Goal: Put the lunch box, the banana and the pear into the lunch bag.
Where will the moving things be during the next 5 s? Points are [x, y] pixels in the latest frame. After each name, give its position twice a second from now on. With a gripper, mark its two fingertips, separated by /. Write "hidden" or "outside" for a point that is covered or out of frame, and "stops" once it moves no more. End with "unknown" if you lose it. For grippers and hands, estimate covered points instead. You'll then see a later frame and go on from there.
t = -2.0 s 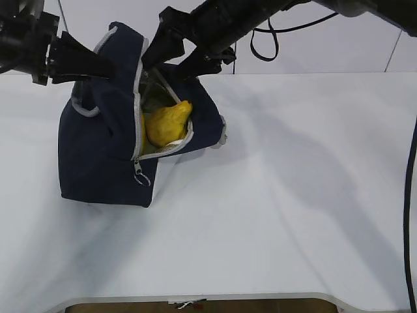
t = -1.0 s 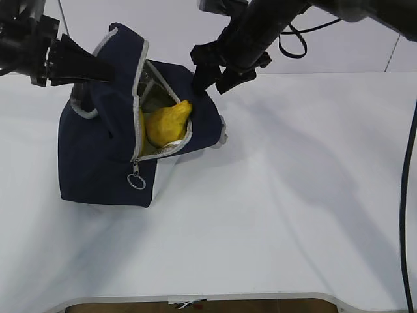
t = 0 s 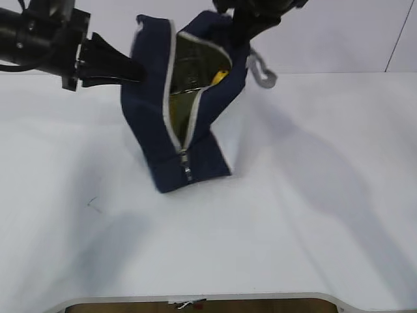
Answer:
navy lunch bag: [184, 98] [224, 112] [227, 115] [228, 123] stops
yellow pear: [212, 91] [243, 104] [246, 120] [249, 125] [252, 125] stops
robot's left gripper: [141, 75]/[141, 74] [190, 74]/[191, 74] [188, 73]/[188, 73] [188, 89]/[189, 88] [191, 96]/[201, 80] [172, 77]/[185, 64] [148, 61]/[165, 47] [82, 34]/[104, 24] [64, 15]/[86, 5] [61, 17]/[83, 8] [59, 18]/[81, 10]
robot's right gripper: [238, 40]/[238, 40] [270, 46]/[271, 45] [266, 57]/[267, 57] [245, 80]/[265, 78] [244, 34]/[275, 35] outside [307, 60]/[342, 57] [296, 154]/[325, 142] [294, 178]/[318, 159] [309, 207]/[331, 185] [257, 179]/[281, 158]

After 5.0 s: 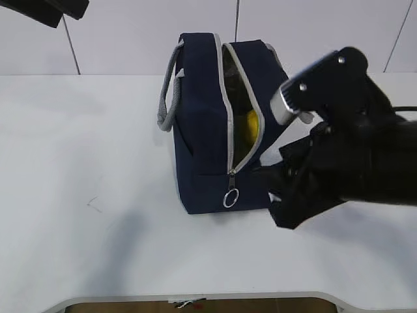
robot's right gripper: [262, 176]/[286, 156] [221, 198]/[241, 173] [226, 213]/[249, 198] [225, 206]/[248, 195] [225, 214]/[247, 203] [219, 209]/[241, 198] [214, 211]/[236, 200] [207, 211]/[229, 198] [208, 209]/[229, 197] [207, 208]/[229, 196] [210, 212]/[229, 202]

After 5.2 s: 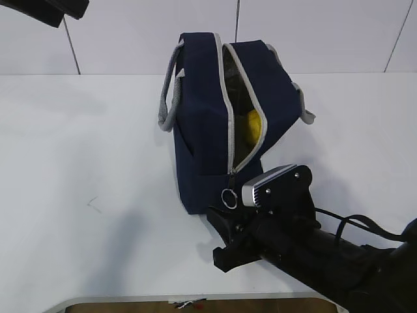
robot's left gripper: [61, 17]/[81, 9] [62, 17]/[82, 8] [62, 17]/[82, 8] [62, 17]/[82, 9] [65, 16]/[85, 7] [65, 16]/[84, 7] [66, 15]/[85, 6] [67, 15]/[85, 6] [67, 14]/[86, 5] [72, 12]/[90, 2] [74, 11]/[92, 0]
robot's right gripper: [211, 214]/[229, 203] [215, 211]/[233, 201] [216, 210]/[232, 202] [216, 204]/[232, 197] [221, 214]/[236, 207] [222, 211]/[236, 204] [224, 209]/[236, 203] [225, 208]/[238, 203] [228, 206]/[235, 203] [233, 206]/[234, 205] [238, 199]/[239, 199]

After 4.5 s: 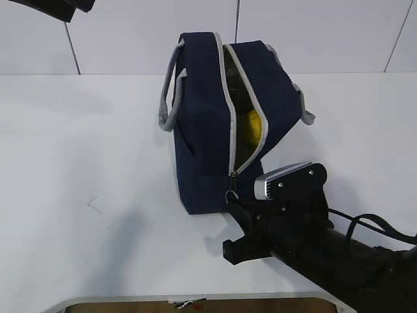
navy lunch bag: [231, 123] [229, 121] [226, 119] [223, 118] [219, 121] [214, 122] [212, 121] [210, 121] [205, 123] [195, 131] [193, 138]
robot's left gripper: [72, 12]/[90, 2] [74, 11]/[91, 0] [75, 11]/[92, 0] [69, 95]/[87, 92] [75, 145]/[89, 147] [122, 136]/[143, 144] [148, 139]/[168, 146] [165, 142]/[168, 143] [150, 146]/[150, 146] [129, 158]/[129, 158] [113, 150]/[113, 150]
robot's right gripper: [233, 206]/[234, 206] [238, 199]/[239, 199] [238, 174]/[239, 174] [224, 142]/[225, 141] [216, 105]/[217, 104] [204, 93]/[205, 93] [200, 86]/[201, 85] [200, 69]/[200, 68] [202, 56]/[203, 56] [212, 18]/[213, 18] [259, 19]/[260, 19]

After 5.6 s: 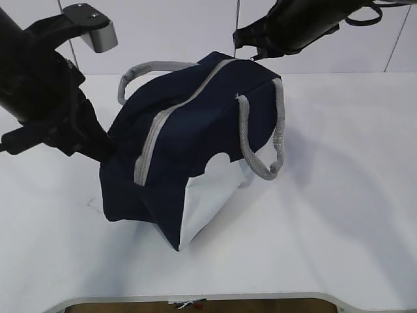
navy lunch bag: [190, 147] [186, 151] [183, 155] [179, 159] [164, 149] [149, 139] [134, 138] [133, 143] [134, 149] [134, 154] [128, 156]
robot's left gripper: [107, 154]/[107, 154] [102, 116]/[117, 128] [127, 55]/[150, 66] [149, 92]/[169, 100] [153, 106]/[155, 107] [126, 59]/[127, 59] [118, 55]/[119, 55] [117, 57]/[118, 57] [130, 87]/[131, 88] [123, 81]/[142, 96] [100, 90]/[122, 104]
robot's right gripper: [266, 50]/[267, 50] [241, 35]/[242, 35] [240, 35]/[240, 35] [239, 35]/[240, 35] [239, 36]/[240, 36] [239, 53]/[239, 53] [229, 103]/[230, 103] [225, 103]/[226, 103] [218, 98]/[234, 98] [210, 56]/[237, 57] [248, 35]/[277, 31]

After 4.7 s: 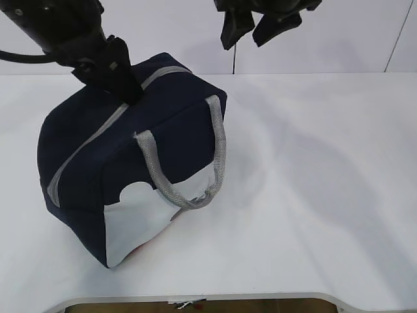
robot's left gripper: [118, 83]/[138, 97] [89, 69]/[112, 83] [59, 3]/[90, 9] outside outside outside stops
robot's right gripper: [227, 45]/[256, 43] [254, 25]/[284, 21] [276, 0]/outside [343, 11]/[382, 6] outside outside stops

